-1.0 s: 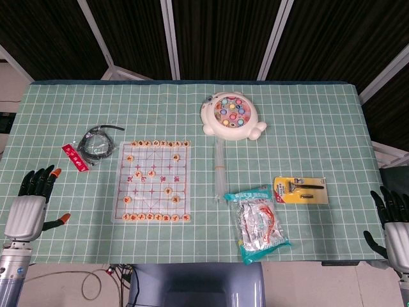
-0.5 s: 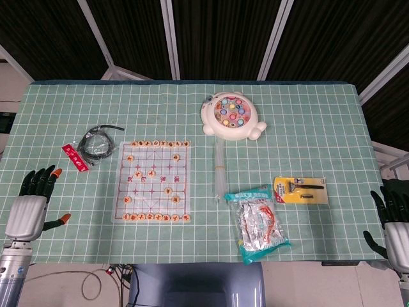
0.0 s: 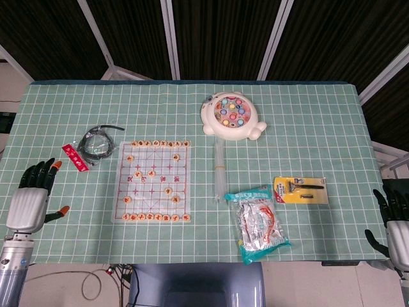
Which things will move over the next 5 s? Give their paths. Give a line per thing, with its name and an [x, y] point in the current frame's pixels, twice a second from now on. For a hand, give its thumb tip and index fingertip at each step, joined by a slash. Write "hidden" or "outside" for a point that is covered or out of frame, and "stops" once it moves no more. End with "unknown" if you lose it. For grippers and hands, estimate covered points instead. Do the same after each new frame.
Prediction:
left robot hand: [68, 207]/[61, 162] [93, 183]/[94, 148] [104, 170]/[107, 144] [112, 164]/[115, 146] [121, 163]/[123, 148] [127, 164]/[129, 152] [128, 164]/[130, 152] [129, 164]/[131, 152] [129, 162]/[130, 153] [129, 162]/[130, 153] [126, 159]/[127, 149]
right robot hand: [367, 231]/[374, 190] [367, 230]/[376, 189] [368, 230]/[377, 189] [368, 230]/[378, 189] [369, 230]/[379, 189] [371, 230]/[383, 189] stops

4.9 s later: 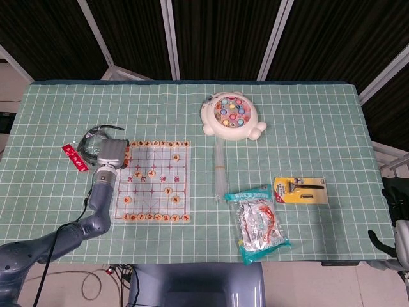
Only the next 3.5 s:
round wooden xiangqi piece: [127, 156] [127, 148] [129, 143] stops
left robot hand: [126, 161]/[127, 151] [126, 153]/[127, 143] [128, 148]/[129, 138] [131, 148]/[132, 137] [132, 148]/[133, 135] [132, 145]/[132, 130] [125, 142]/[125, 120] [91, 175]/[82, 130]

